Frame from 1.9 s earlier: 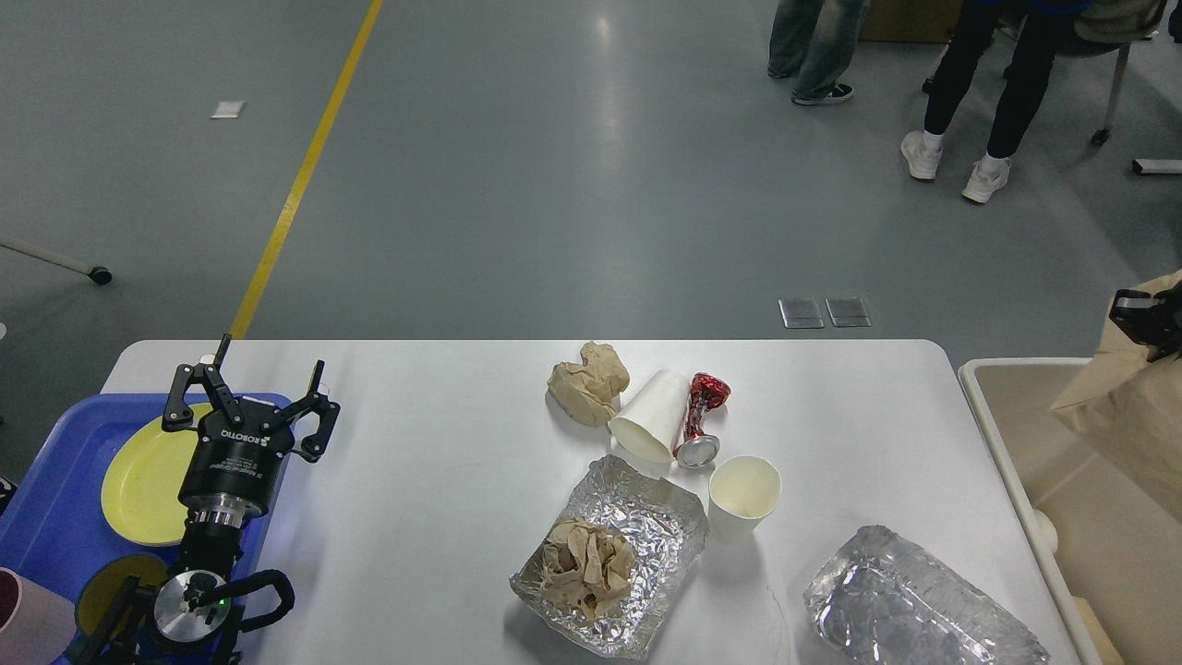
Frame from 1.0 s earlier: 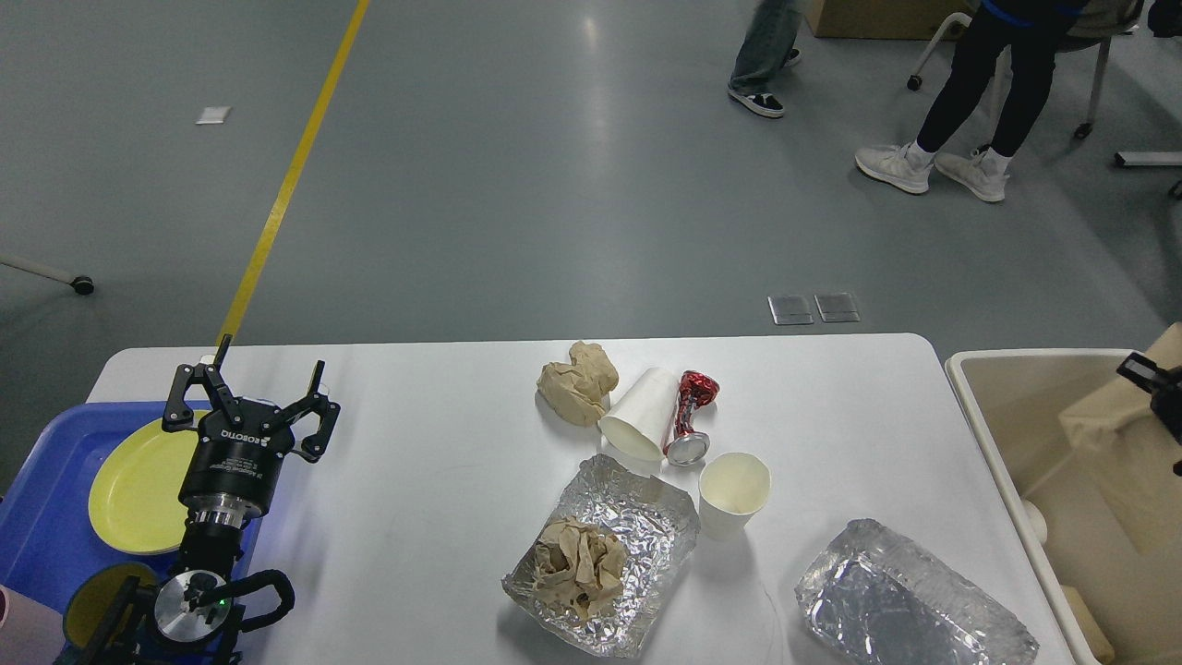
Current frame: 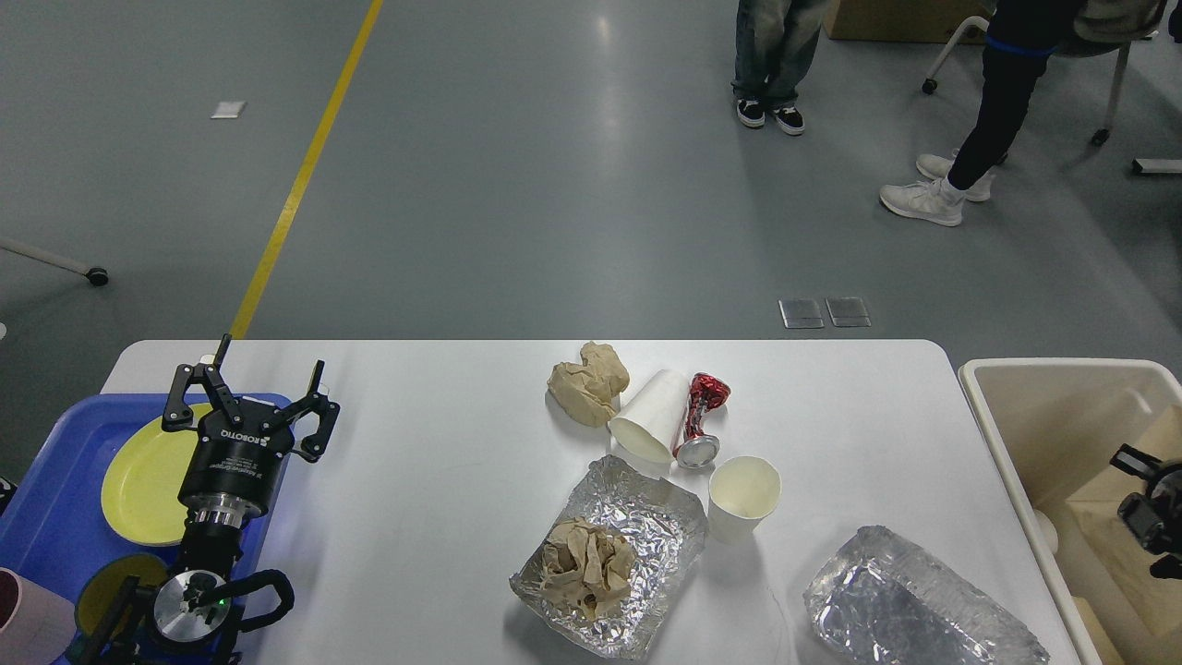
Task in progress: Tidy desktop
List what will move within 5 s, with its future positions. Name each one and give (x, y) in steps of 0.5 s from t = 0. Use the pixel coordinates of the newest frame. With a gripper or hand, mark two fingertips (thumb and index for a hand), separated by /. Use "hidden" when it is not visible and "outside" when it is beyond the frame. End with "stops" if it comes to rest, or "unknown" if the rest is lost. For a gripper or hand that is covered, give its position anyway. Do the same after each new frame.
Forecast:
brown paper bag: (1121, 573) (1090, 587) (1075, 576) stops
robot's right gripper: (1140, 460)/outside (1114, 462)/outside (1072, 428)/(1157, 467) (935, 390)/(1030, 410) (820, 418)/(930, 405) (820, 423)/(928, 411) (780, 475)/(882, 461) (767, 544)/(861, 532) (793, 636)/(863, 596) outside/(892, 654) outside

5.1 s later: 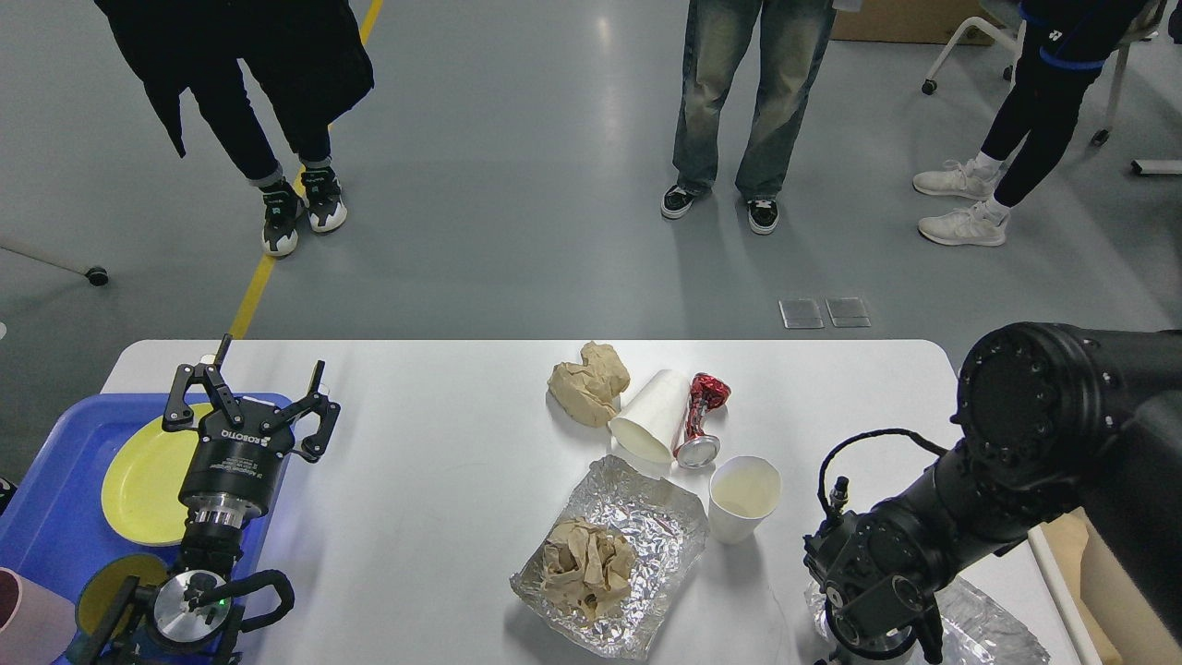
flat crinkled foil sheet: (920, 606) (946, 590) (1001, 533) (1041, 497) (1115, 464) (1158, 508) hidden hidden (1084, 595) stops
robot's right gripper: outside outside (901, 551)/(901, 551) (940, 453)/(940, 453) (1057, 395)/(1057, 395) (1133, 442)/(1133, 442) (1142, 522)/(1142, 522) (1094, 528)/(1165, 549) (1053, 462)/(1139, 490) (984, 372)/(1071, 403) (832, 372)/(934, 379)

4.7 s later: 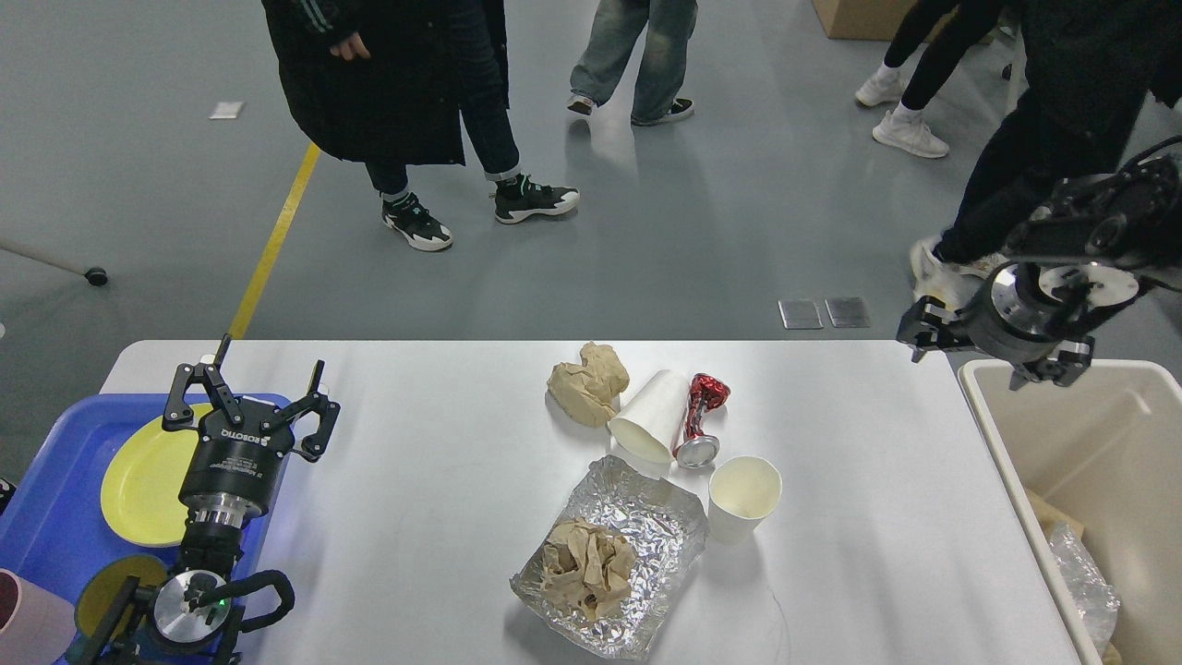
aluminium foil tray: (611, 556) (611, 556) (611, 556) (611, 556) (610, 556) (602, 557) (604, 561) (589, 561) (599, 525) (718, 447) (930, 394)
crumpled brown napkin: (587, 565) (587, 565) (587, 565) (587, 565) (586, 565) (581, 563) (584, 571) (572, 577) (576, 550) (682, 466) (886, 397)
robot's right gripper: (919, 355)/(1010, 379) (812, 413)/(920, 416) (786, 455)/(889, 468) (674, 556)/(753, 595) (639, 559)/(693, 605) (657, 587)/(657, 587) (664, 595)/(664, 595) (660, 588)/(660, 588) (656, 533)/(656, 533) (748, 463)/(748, 463) (1009, 404)/(1009, 404)

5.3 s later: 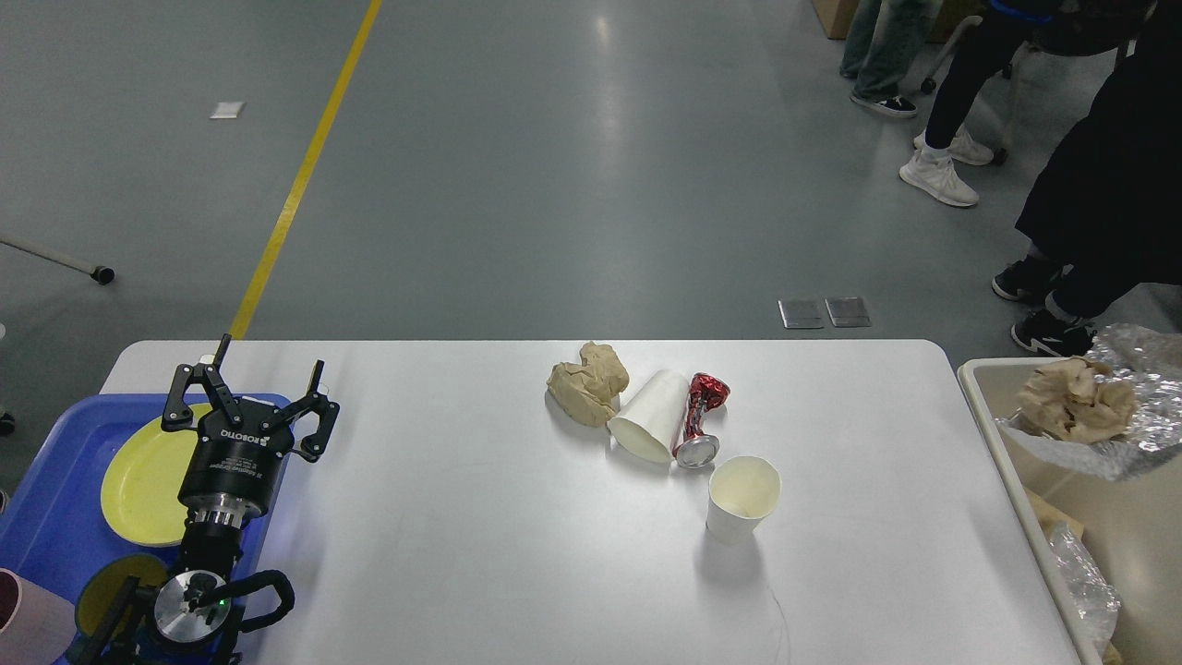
aluminium foil tray: (1112, 406) (1131, 524) (1125, 540) (1109, 572) (1113, 614) stops
crumpled brown napkin: (1075, 401) (1094, 538) (1085, 563) (1083, 573) (1083, 563) stops
robot's right gripper: outside outside outside (1134, 543)/outside (1151, 499)/outside (1056, 306)/(1154, 333) (879, 326)/(991, 311) (861, 387)/(979, 371) (841, 391)/(953, 381) (788, 393)/(883, 387) (764, 453)/(848, 453)

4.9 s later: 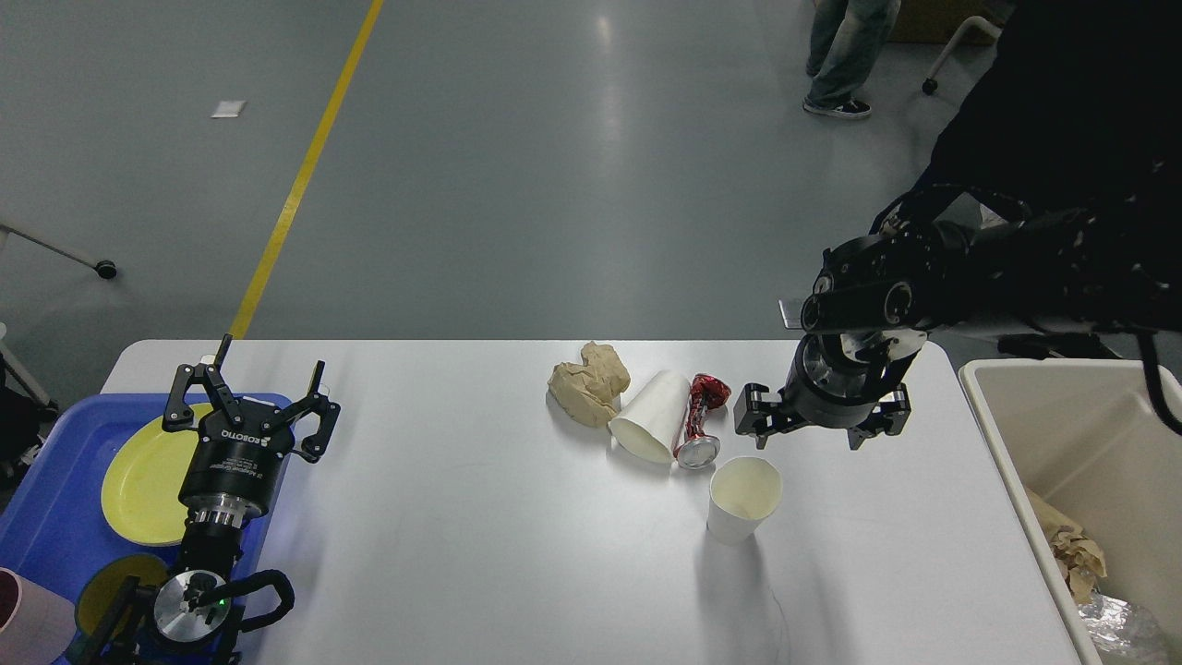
white paper cup: (742, 499) (742, 499) (741, 510) (756, 502) (811, 449) (872, 403) (1027, 400) (1132, 466) (1118, 537) hidden hidden
seated person's hand, right in image: outside outside outside outside outside outside outside outside (22, 153)/(44, 163) (180, 259)/(210, 263) (366, 308)/(394, 310)
seated person's hand, left in image: outside outside outside outside outside outside outside outside outside (48, 318)/(39, 331) (117, 305)/(109, 316)
robot's right gripper: (767, 441)/(852, 440) (753, 492)/(819, 495) (771, 530)/(771, 530) (778, 521)/(778, 521) (839, 463)/(839, 463) (891, 413)/(891, 413) (1074, 418)/(1074, 418) outside (1152, 557)/(1152, 557) (1117, 540)/outside (1119, 525)/outside

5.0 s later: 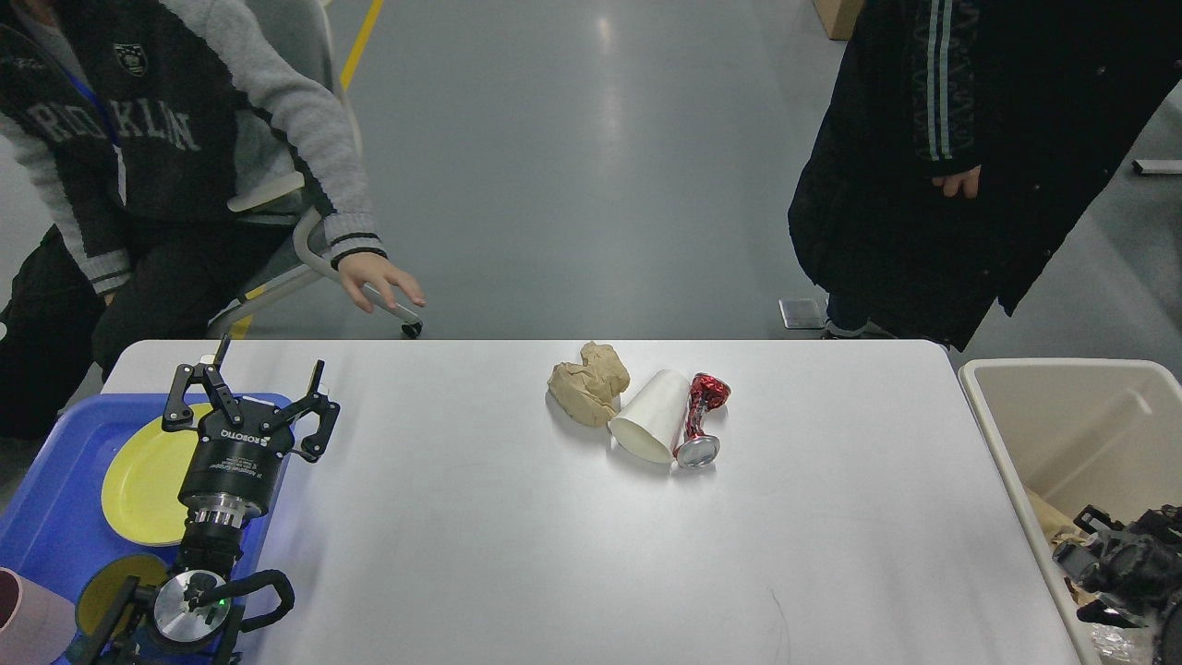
white paper cup: (650, 417) (664, 424) (806, 488) (851, 510) (853, 520) stops
crumpled brown paper ball: (587, 384) (604, 395) (733, 469) (772, 485) (774, 484) (774, 484) (774, 484) (774, 485) (772, 490) (761, 508) (811, 488)
crushed red can: (702, 419) (709, 421) (787, 421) (815, 429) (841, 454) (853, 465) stops
seated person's hand, right in image: (369, 308)/(397, 310) (531, 377)/(562, 375) (689, 459)/(735, 462) (710, 434)/(775, 426) (451, 340)/(459, 349) (283, 295)/(254, 322) (180, 267)/(172, 291) (95, 256)/(94, 277) (17, 267)/(16, 291) outside outside
seated person's hand, left in image: (118, 305)/(111, 316) (218, 311)/(208, 323) (297, 320)/(285, 331) (335, 326)/(322, 337) (332, 321)/(318, 334) (301, 299)/(282, 312) outside outside outside outside outside
robot's right gripper: (1119, 524)/outside (1145, 473)/outside (952, 320)/(1056, 335) (849, 326)/(961, 313) (838, 324)/(950, 311) (802, 376)/(902, 370) (780, 433)/(856, 456) (737, 472)/(804, 499) (753, 486)/(776, 496) (750, 510)/(750, 510) (782, 484)/(782, 484)

